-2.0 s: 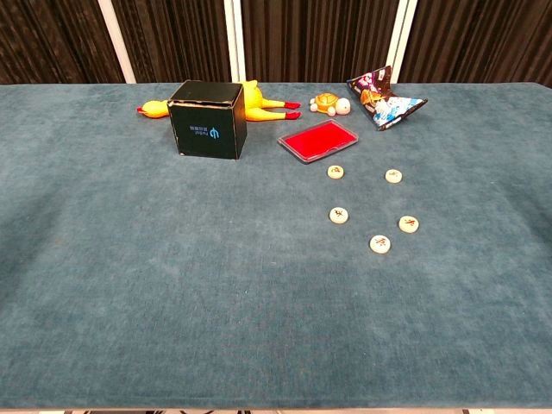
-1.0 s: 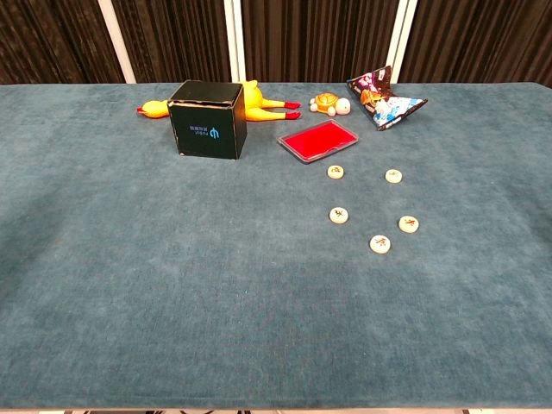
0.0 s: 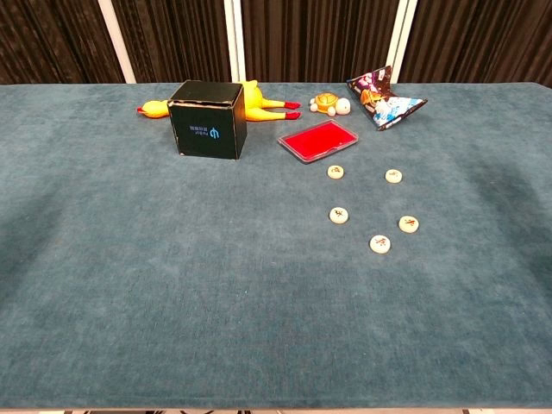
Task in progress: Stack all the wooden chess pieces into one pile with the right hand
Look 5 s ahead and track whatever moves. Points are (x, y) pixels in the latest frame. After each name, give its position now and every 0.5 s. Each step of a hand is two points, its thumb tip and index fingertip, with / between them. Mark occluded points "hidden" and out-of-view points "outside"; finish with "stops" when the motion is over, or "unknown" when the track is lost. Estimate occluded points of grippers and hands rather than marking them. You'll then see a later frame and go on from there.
wooden chess piece with red character: (393, 176) (393, 176) (393, 176) (393, 176) (393, 176) (393, 176) (393, 176) (390, 174) (394, 171) (411, 180) (427, 210)
right robot hand: outside (468, 179)/(455, 141) (428, 174)/(421, 143) (403, 174)/(401, 151) (394, 177)/(391, 158) (393, 182)/(391, 164) (394, 183)/(393, 167) (390, 182)/(390, 167) (394, 179)/(393, 163) (413, 188)/(408, 171) (430, 219)/(423, 201)

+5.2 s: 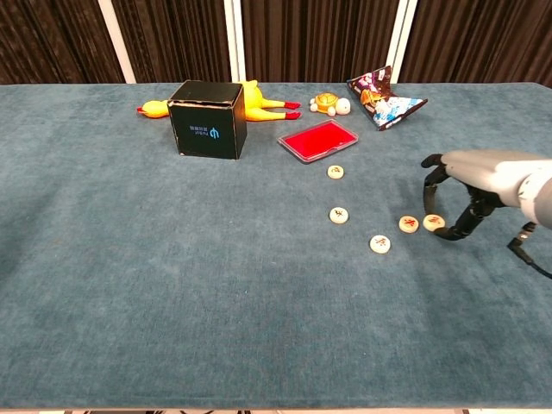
wooden chess piece with red character: (434, 223) (414, 223) (406, 221) (409, 220) stops
right robot hand: (436, 232)/(430, 213) (416, 231)/(411, 214) (409, 229)/(404, 211) (411, 229)/(405, 211) (413, 229)/(407, 212) (412, 226)/(404, 209) (405, 229)/(393, 209) (393, 246)/(378, 220) (383, 254)/(370, 227) (384, 257)/(374, 232) (386, 255)/(378, 235)

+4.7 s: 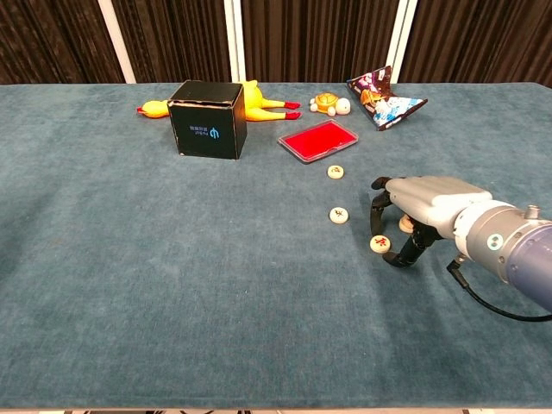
wooden chess piece with red character: (380, 244) (380, 244) (379, 245) (395, 224) (408, 214) (412, 214) stops
right robot hand: (386, 257)/(377, 235) (386, 254)/(379, 235) (384, 254)/(378, 235) (399, 233)/(393, 214) (412, 222)/(406, 204) (417, 222)/(411, 205) (419, 224)/(414, 206) (420, 224)/(412, 207) (408, 220)/(397, 201) (375, 206)/(363, 182) (356, 183)/(348, 159)

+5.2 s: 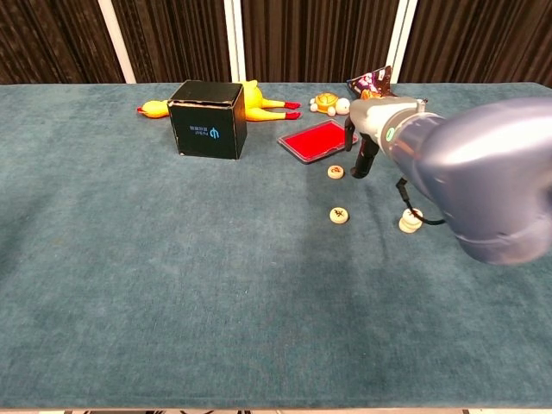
wooden chess piece with red character: (336, 172) (336, 172) (336, 172) (336, 172) (336, 172) (335, 171) (336, 159) (366, 153) (423, 173) (423, 194) (417, 205)
right robot hand: (354, 173)/(348, 149) (347, 176)/(344, 152) (341, 180)/(340, 159) (335, 180)/(336, 163) (334, 181)/(335, 165) (333, 179)/(334, 164) (334, 167)/(335, 151) (365, 161)/(364, 144) (424, 182)/(417, 163) (425, 203)/(418, 185) (418, 214)/(411, 196)

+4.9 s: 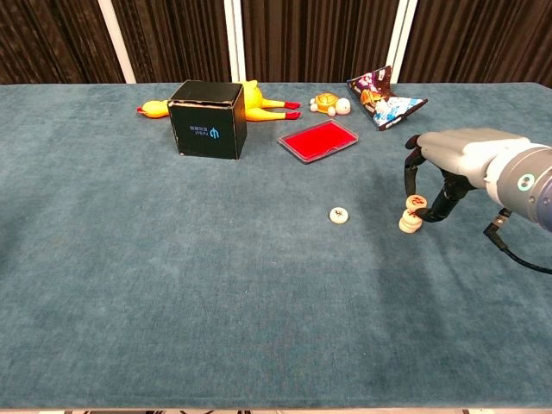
right robot hand: (417, 212)/(411, 195) (419, 219)/(412, 202) (418, 222)/(411, 204) (418, 220)/(411, 203) (414, 221)/(405, 204) (403, 218)/(392, 199) (364, 213)/(354, 193) (347, 219)/(338, 195) (342, 224)/(335, 203) (338, 226)/(335, 208) (337, 228)/(335, 210)

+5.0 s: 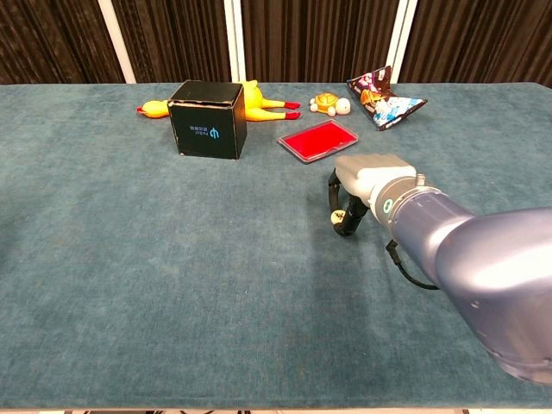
wooden chess piece with black character: (340, 218) (340, 209) (383, 185) (427, 194) (425, 203) (418, 206) stops
right robot hand: (337, 228)/(335, 210) (337, 218)/(334, 201) (382, 194)/(376, 176) (425, 203)/(419, 186) (422, 212)/(417, 195) (416, 215)/(410, 199) (413, 215)/(407, 199) (414, 215)/(408, 200) (415, 216)/(408, 200) (435, 198)/(417, 162) outside

